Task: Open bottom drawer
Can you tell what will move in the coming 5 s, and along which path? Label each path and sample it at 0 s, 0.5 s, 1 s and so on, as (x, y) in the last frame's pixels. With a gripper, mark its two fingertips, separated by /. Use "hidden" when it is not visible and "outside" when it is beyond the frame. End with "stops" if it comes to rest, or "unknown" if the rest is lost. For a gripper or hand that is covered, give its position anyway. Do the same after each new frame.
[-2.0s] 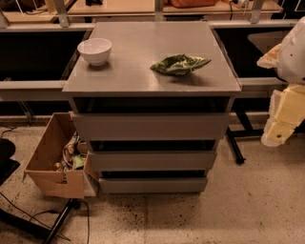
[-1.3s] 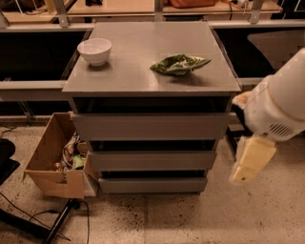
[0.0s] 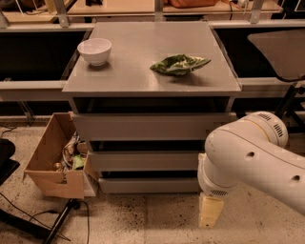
robot gripper with yellow fingers: (206, 225)/(206, 149) (213, 232)/(211, 160) (220, 238)/(217, 171) (222, 239)/(219, 175) (221, 240)/(219, 178) (206, 233)/(197, 185) (191, 226)/(178, 186) (183, 218)/(171, 182) (179, 207)/(172, 174) (180, 207)/(173, 177) (181, 208)/(174, 179)

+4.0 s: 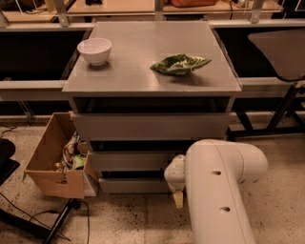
gray cabinet drawer: (153, 183) (153, 183) (153, 184) (153, 185) (153, 188) (152, 190) (152, 192) (153, 193) stops
robot gripper with yellow fingers: (179, 207)/(172, 174) (180, 207)/(173, 177) (181, 208)/(174, 179) (182, 208)/(176, 182) (185, 210)/(178, 188) (187, 212)/(180, 193) (190, 213)/(182, 196) (194, 214)/(186, 199) (222, 223)/(208, 202) (222, 227)/(209, 204) (216, 230)/(205, 203)

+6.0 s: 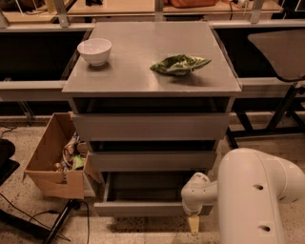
gray cabinet drawer: (153, 194) (153, 194) (153, 194) (153, 196) (153, 204) (153, 207) stops
robot gripper with yellow fingers: (195, 234)/(189, 199) (195, 234)/(189, 200) (195, 234)/(190, 201) (201, 233)/(194, 205) (203, 232)/(199, 218) (206, 234)/(202, 223) (207, 235)/(203, 224) (207, 237)/(202, 224) (207, 238)/(202, 224) (208, 241)/(202, 222) (213, 242)/(206, 217)

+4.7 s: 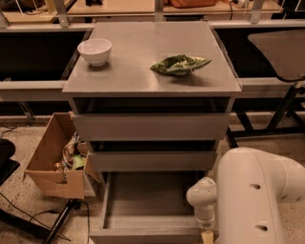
robot gripper with yellow fingers: (209, 242)/(203, 219) (212, 242)/(205, 219) (209, 242)/(203, 226) (208, 242)/(203, 228) (209, 242)/(204, 233) (210, 242)/(206, 236) stops

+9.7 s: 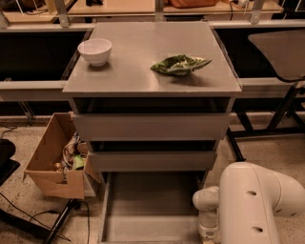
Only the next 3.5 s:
robot gripper with yellow fingers: (209, 242)/(205, 240) (209, 242)/(205, 241) (209, 242)/(205, 241) (209, 242)/(205, 240) (210, 242)/(205, 235) (211, 242)/(206, 226) (215, 242)/(210, 222) (218, 242)/(213, 222)

